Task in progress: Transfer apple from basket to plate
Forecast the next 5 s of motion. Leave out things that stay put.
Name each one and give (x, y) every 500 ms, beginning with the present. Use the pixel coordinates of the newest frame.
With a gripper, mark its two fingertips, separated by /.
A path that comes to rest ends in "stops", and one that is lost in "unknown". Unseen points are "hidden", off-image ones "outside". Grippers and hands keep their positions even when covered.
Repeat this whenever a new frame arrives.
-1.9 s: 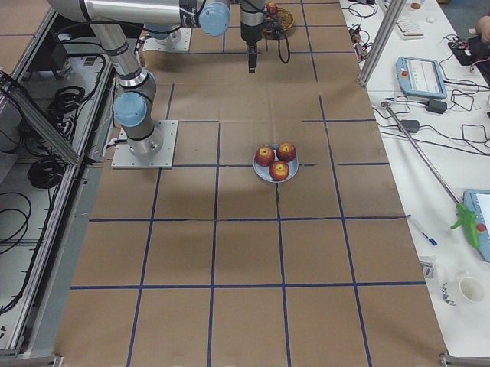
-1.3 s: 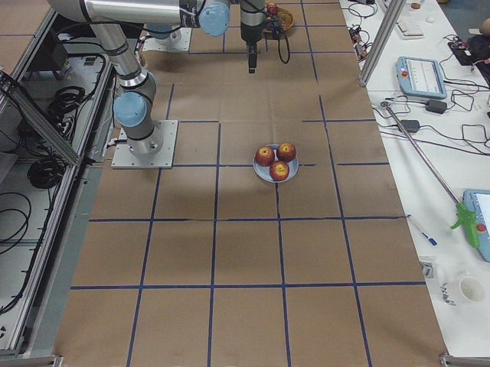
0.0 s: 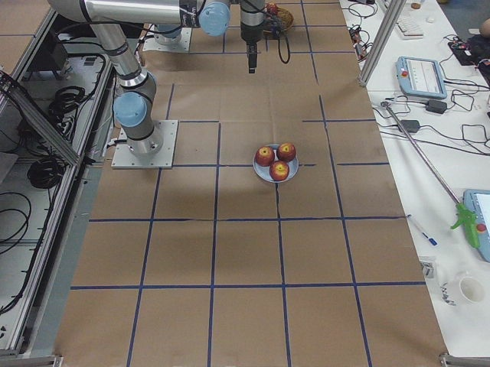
red-yellow apple: hidden hidden hidden hidden hidden (269, 40) (271, 57) (273, 75) stops
robot's left gripper: outside (275, 11)/(276, 18) (271, 21)/(272, 28) (273, 23)/(273, 27) (279, 12)/(278, 17) (272, 33)/(270, 39) (266, 64)/(263, 70) (272, 75)/(269, 80) (272, 77)/(268, 83) (276, 59)/(271, 69) (274, 8)/(271, 17)

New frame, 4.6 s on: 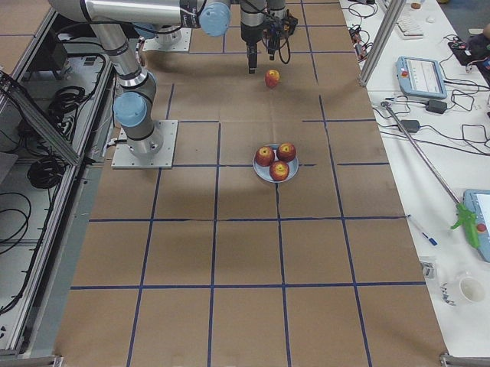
robot's left gripper: (277, 52)/(272, 62) (272, 4)/(269, 12) outside outside outside outside stops
robot's right gripper: (251, 58)/(251, 73) (251, 57)/(252, 72) (264, 49)/(265, 63) (274, 44)/(275, 57) (276, 54)/(277, 66) (274, 68)/(276, 80) (271, 74)/(273, 86) (271, 76)/(273, 87) (272, 77)/(273, 84) (276, 70)/(277, 77) (283, 82)/(284, 90)

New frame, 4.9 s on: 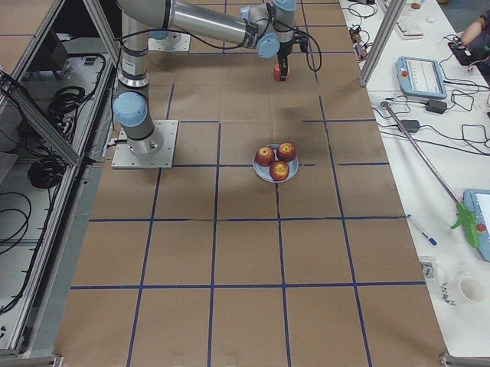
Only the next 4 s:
red-yellow apple: (281, 73) (280, 98) (279, 124) (278, 147) (278, 151) stops
robot's right gripper: (281, 74)/(282, 81) (282, 110)/(284, 119) (280, 140)/(283, 150) (277, 146)/(280, 157) (276, 150)/(279, 161) (278, 141)/(284, 158) (280, 109)/(287, 126) (267, 68)/(270, 83) (261, 57)/(264, 72)

